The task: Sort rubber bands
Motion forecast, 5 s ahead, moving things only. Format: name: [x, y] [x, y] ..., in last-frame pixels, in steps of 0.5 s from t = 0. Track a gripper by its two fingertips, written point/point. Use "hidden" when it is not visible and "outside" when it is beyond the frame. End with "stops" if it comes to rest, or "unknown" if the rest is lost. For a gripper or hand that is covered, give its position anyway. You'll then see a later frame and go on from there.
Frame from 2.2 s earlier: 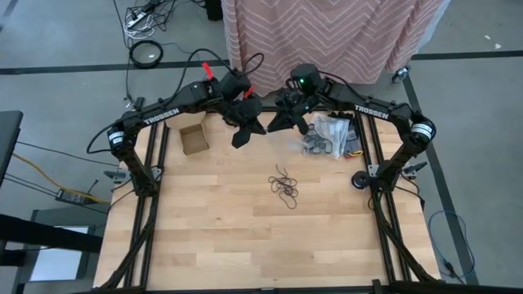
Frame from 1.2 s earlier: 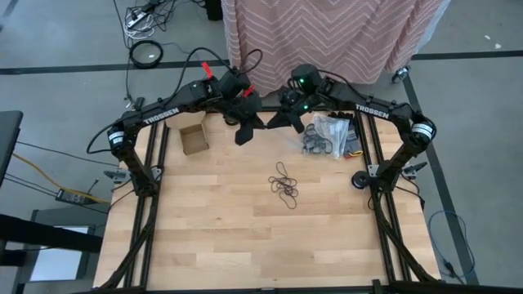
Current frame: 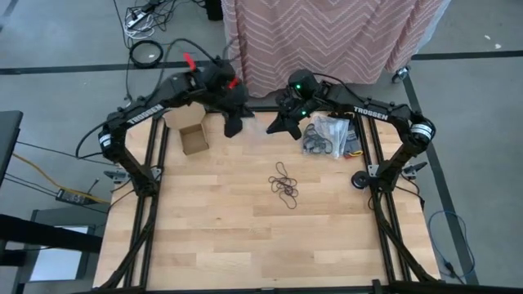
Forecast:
small clear plastic bag: [256, 128] [259, 120] [263, 113] [265, 104] [268, 106] [269, 106] [269, 108] [271, 114] [274, 121] [273, 124] [272, 127]
robot's left gripper: [253, 115]/[253, 115] [254, 117]/[254, 117] [251, 111]/[251, 111] [254, 96]/[254, 96] [258, 99]/[258, 101] [251, 102]/[251, 102] [261, 95]/[262, 101] [267, 105]/[267, 106] [266, 115]/[266, 115] [264, 122]/[264, 123] [262, 125]/[262, 125]
robot's right gripper: [268, 132]/[268, 131] [274, 134]/[274, 134] [276, 114]/[276, 114] [278, 107]/[278, 107] [283, 108]/[283, 108] [280, 105]/[280, 105] [285, 111]/[285, 111] [283, 114]/[283, 114] [282, 124]/[282, 124] [277, 130]/[277, 130] [277, 131]/[277, 131]

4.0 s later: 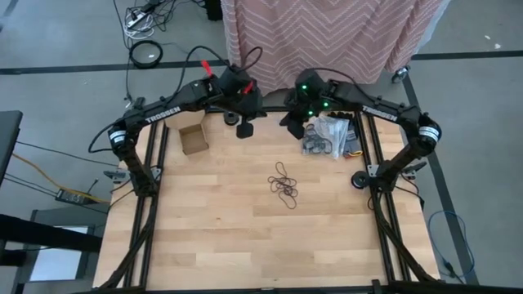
small clear plastic bag: [274, 121] [273, 124] [271, 127] [271, 128] [271, 127] [272, 129] [272, 130] [272, 131] [270, 131] [268, 130] [266, 130]
robot's right gripper: [281, 125]/[281, 125] [277, 130]/[277, 130] [276, 132]/[276, 132] [276, 132]/[276, 132] [276, 131]/[276, 131] [277, 127]/[277, 127] [277, 130]/[277, 130] [275, 136]/[275, 136] [276, 137]/[276, 137] [275, 131]/[275, 131] [271, 128]/[271, 128]

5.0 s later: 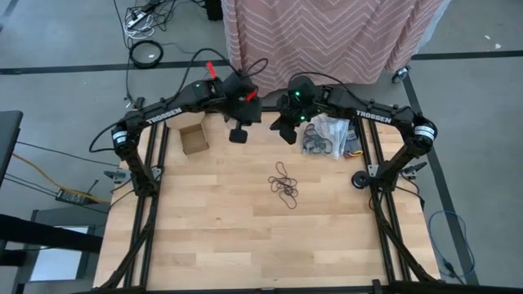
small clear plastic bag: [266, 130] [265, 130] [265, 130] [265, 131] [265, 131] [264, 130] [262, 129] [260, 133] [258, 137] [257, 140] [257, 141]
robot's left gripper: [260, 122]/[260, 122] [261, 117]/[261, 117] [260, 120]/[260, 120] [261, 121]/[261, 121] [262, 121]/[262, 121] [255, 120]/[255, 120] [257, 126]/[257, 126] [258, 126]/[258, 126] [250, 123]/[250, 126] [248, 121]/[247, 131] [244, 129]/[243, 136]
robot's right gripper: [271, 128]/[271, 128] [271, 130]/[271, 130] [271, 130]/[271, 130] [270, 130]/[270, 130] [270, 130]/[270, 130] [269, 129]/[269, 129] [266, 124]/[266, 124] [264, 134]/[264, 134] [265, 136]/[265, 136] [265, 138]/[265, 138] [263, 141]/[263, 141]

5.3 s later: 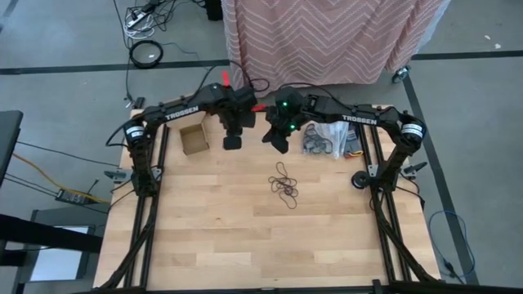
small clear plastic bag: [257, 143] [260, 141] [268, 142] [271, 146] [273, 151] [276, 155] [274, 154] [275, 153] [277, 153] [294, 148] [307, 144]
robot's left gripper: [238, 134]/[238, 135] [261, 138]/[261, 138] [272, 142]/[272, 142] [279, 151]/[279, 151] [276, 140]/[276, 143] [261, 128]/[261, 133] [244, 141]/[245, 144] [262, 143]/[262, 143] [254, 147]/[254, 147] [257, 155]/[257, 155] [269, 163]/[269, 163]
robot's right gripper: [264, 141]/[264, 141] [261, 136]/[261, 136] [271, 140]/[271, 140] [277, 152]/[277, 152] [278, 150]/[278, 150] [278, 148]/[278, 148] [282, 146]/[282, 146] [278, 145]/[278, 145] [282, 146]/[282, 146] [294, 142]/[294, 142] [313, 137]/[313, 137]

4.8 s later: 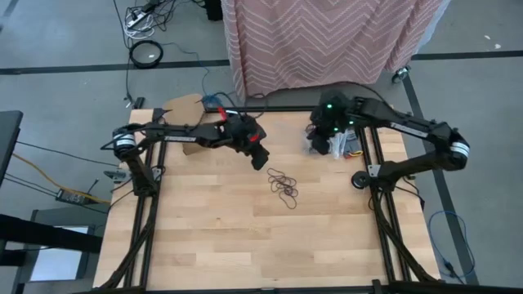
small clear plastic bag: [306, 145] [308, 143] [311, 140] [309, 142] [308, 143] [306, 145] [298, 151] [293, 153] [290, 156] stops
black rubber band: [276, 175] [276, 175] [276, 175] [271, 167] [266, 160] [261, 153] [274, 136] [276, 129] [279, 132] stops
robot's left gripper: [268, 153]/[268, 154] [269, 166]/[270, 168] [267, 167]/[270, 172] [265, 173]/[265, 173] [258, 170]/[258, 170] [262, 145]/[262, 145] [270, 117]/[270, 117] [276, 119]/[276, 119] [282, 122]/[282, 122] [280, 124]/[280, 124] [281, 116]/[281, 116]
robot's right gripper: [308, 138]/[308, 138] [313, 138]/[313, 138] [315, 135]/[315, 135] [317, 135]/[317, 135] [316, 135]/[316, 135] [307, 143]/[307, 143] [299, 150]/[299, 150] [296, 151]/[296, 151] stops

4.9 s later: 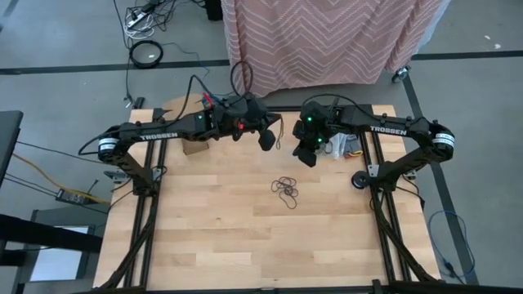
small clear plastic bag: [289, 156] [289, 155] [289, 154] [289, 155] [289, 155] [284, 150] [280, 143] [280, 140] [281, 140] [283, 141] [286, 143]
black rubber band: [279, 133] [282, 137] [285, 141] [284, 139] [283, 135] [283, 128] [281, 119] [276, 112] [274, 116] [274, 124] [274, 133]
robot's left gripper: [281, 117]/[281, 117] [281, 120]/[281, 120] [282, 128]/[282, 128] [282, 120]/[282, 120] [285, 119]/[285, 119] [285, 121]/[285, 121] [279, 103]/[279, 103] [274, 96]/[274, 96] [271, 105]/[271, 106] [271, 106]/[274, 110] [270, 120]/[273, 123]
robot's right gripper: [294, 154]/[294, 154] [294, 153]/[294, 153] [294, 152]/[294, 152] [294, 152]/[294, 152] [294, 153]/[294, 153] [294, 150]/[294, 150] [283, 135]/[283, 135] [285, 134]/[285, 134] [286, 134]/[286, 134] [286, 134]/[286, 134] [291, 138]/[291, 138]

